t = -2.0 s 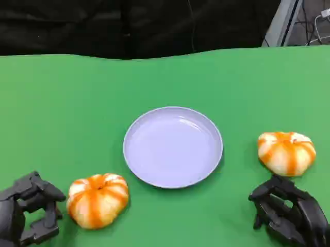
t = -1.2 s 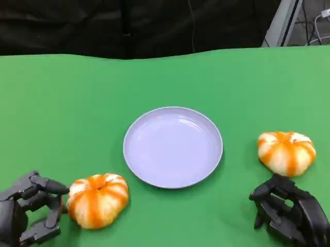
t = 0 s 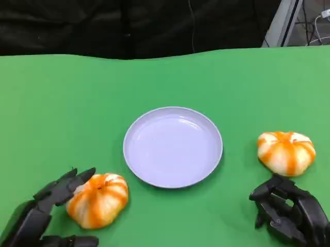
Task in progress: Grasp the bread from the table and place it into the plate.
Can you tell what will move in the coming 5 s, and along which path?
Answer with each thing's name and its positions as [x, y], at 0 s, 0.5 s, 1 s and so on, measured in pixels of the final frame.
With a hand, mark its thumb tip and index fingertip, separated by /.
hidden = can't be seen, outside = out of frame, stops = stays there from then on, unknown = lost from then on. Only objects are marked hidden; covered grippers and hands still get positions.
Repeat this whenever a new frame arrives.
orange-striped bread bun: [97, 201] [97, 201] [98, 200] [98, 200] [98, 199] [97, 199] [97, 198] [96, 197] [93, 193] [92, 179] [100, 156]
left robot hand: [97, 241]/[94, 170] [102, 241]/[103, 173] [107, 235]/[109, 177] [110, 226]/[114, 177] [107, 223]/[115, 178] [105, 220]/[115, 180] [104, 217]/[115, 182] [103, 214]/[115, 184] [103, 210]/[110, 183] [103, 198]/[109, 172] [110, 178]/[117, 151]

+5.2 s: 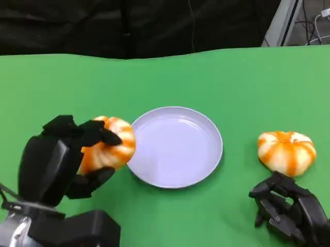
orange-striped bread bun: [104, 146] [131, 140] [151, 140] [171, 140] [171, 149] [173, 151] [173, 153] stops
left robot hand: [113, 170]/[121, 142] [139, 163]/[147, 137] [158, 162]/[166, 137] [177, 162]/[185, 137] [173, 166]/[188, 145] [172, 165]/[193, 133] [158, 154]/[176, 116] [145, 143]/[160, 100] [120, 147]/[131, 101] [78, 171]/[85, 126] [57, 180]/[57, 137]

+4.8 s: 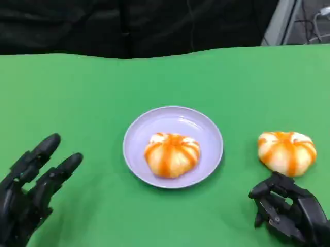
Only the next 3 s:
left robot hand: [53, 181]/[58, 136] [63, 178]/[56, 139] [64, 181]/[60, 152] [61, 186]/[65, 168] [59, 191]/[70, 184] stops

